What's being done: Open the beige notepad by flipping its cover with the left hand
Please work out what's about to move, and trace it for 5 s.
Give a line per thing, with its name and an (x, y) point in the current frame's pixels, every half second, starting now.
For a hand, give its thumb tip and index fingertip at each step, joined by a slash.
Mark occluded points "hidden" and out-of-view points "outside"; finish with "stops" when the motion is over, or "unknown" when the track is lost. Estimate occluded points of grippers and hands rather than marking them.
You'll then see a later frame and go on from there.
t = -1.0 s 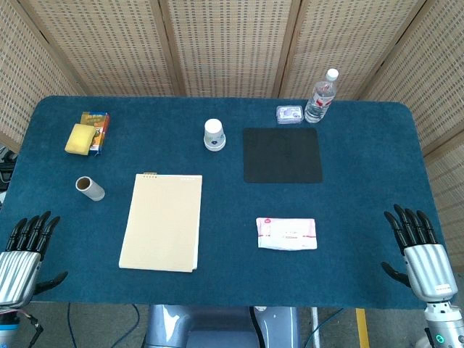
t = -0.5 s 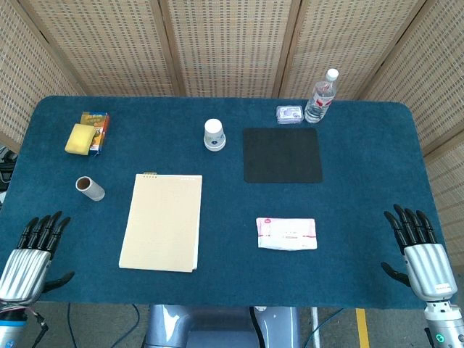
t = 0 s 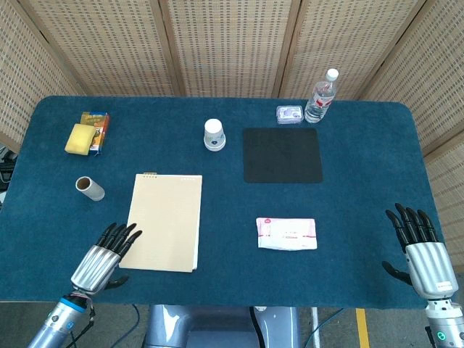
beige notepad: (162, 223) (162, 223) (162, 222) (163, 220) (165, 217) (167, 211) (168, 204) (169, 203) (171, 204) (170, 217) (164, 236)
left robot hand: (128, 277)/(141, 231) (148, 278)/(163, 236) (152, 275)/(166, 233) (151, 270)/(163, 229) (149, 264)/(160, 223) (149, 254)/(162, 216) (149, 245)/(162, 210) (150, 234)/(166, 195) (153, 234)/(166, 211) (148, 247)/(156, 235) (137, 265)/(144, 257)

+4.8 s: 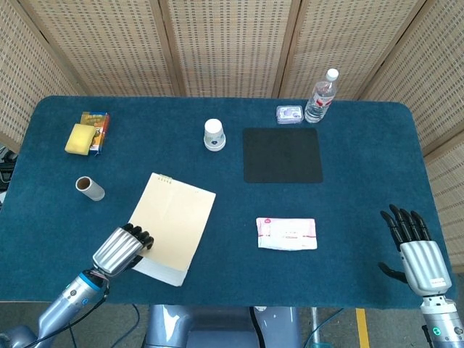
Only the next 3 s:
beige notepad: (167, 228) (158, 246) (159, 250) (156, 226) (159, 212) stops
left robot hand: (142, 257)/(149, 248) (128, 278)/(135, 270) (130, 233)/(135, 227) (122, 168)/(123, 155) (129, 148)/(119, 106) (115, 159)/(102, 107) (103, 167)/(90, 114)

